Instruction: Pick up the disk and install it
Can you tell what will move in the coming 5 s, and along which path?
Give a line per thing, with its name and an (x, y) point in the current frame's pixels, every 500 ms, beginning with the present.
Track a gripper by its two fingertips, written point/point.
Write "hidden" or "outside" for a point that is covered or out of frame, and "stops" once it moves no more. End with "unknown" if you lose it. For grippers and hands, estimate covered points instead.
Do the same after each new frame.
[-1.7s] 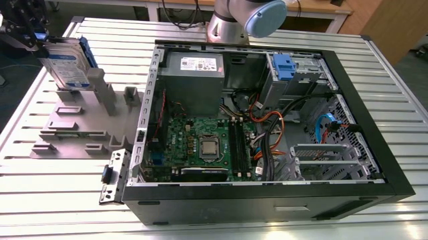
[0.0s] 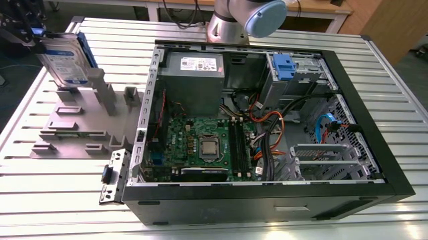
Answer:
hard disk in blue caddy: (67, 60) (66, 58) (65, 57) (64, 55) (63, 53) (62, 51) (60, 48) (59, 45) (58, 42) (57, 39) (55, 37)
gripper: (47, 45)/(41, 53) (46, 43)/(40, 51) (45, 41)/(39, 50) (43, 39)/(37, 47) (42, 37)/(36, 45) (41, 35)/(35, 43) (39, 32)/(33, 40) (37, 29)/(30, 37) (35, 25)/(28, 34) (32, 21)/(26, 30) (31, 18)/(24, 26)

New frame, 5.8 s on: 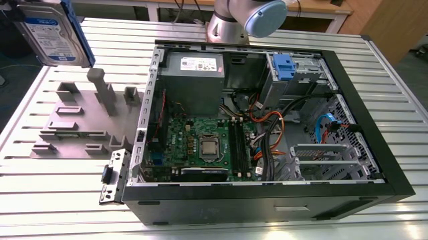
hard disk in blue caddy: (53, 33) (52, 31) (51, 29) (50, 27) (50, 26) (50, 25) stops
gripper: (28, 14)/(21, 22) (26, 11)/(19, 19) (24, 8)/(17, 16) (23, 6)/(16, 14) (23, 5)/(15, 13) (22, 3)/(14, 12) stops

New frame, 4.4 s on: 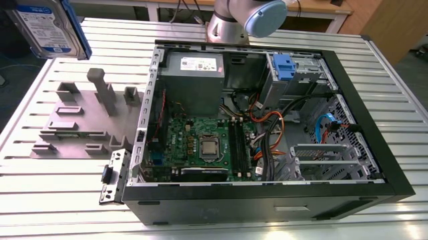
gripper: (20, 2)/(13, 10) (20, 1)/(12, 9) (20, 0)/(12, 8) outside/(11, 7) outside/(11, 6) outside/(10, 5) outside/(9, 4) outside/(9, 3) stops

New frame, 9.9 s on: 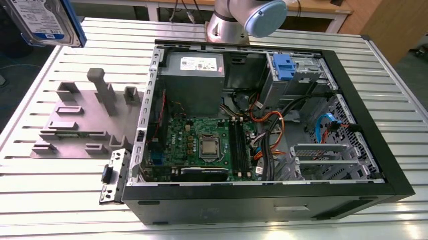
hard disk in blue caddy: (43, 13) (43, 12) (42, 11) (41, 10) (41, 9) (40, 7) stops

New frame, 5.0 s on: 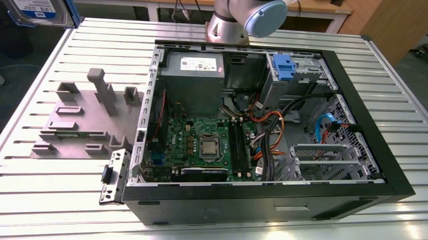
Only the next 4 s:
hard disk in blue caddy: (41, 5) (43, 5) (45, 5) (47, 5) (47, 5) (48, 6) (51, 6) (54, 6) (58, 6)

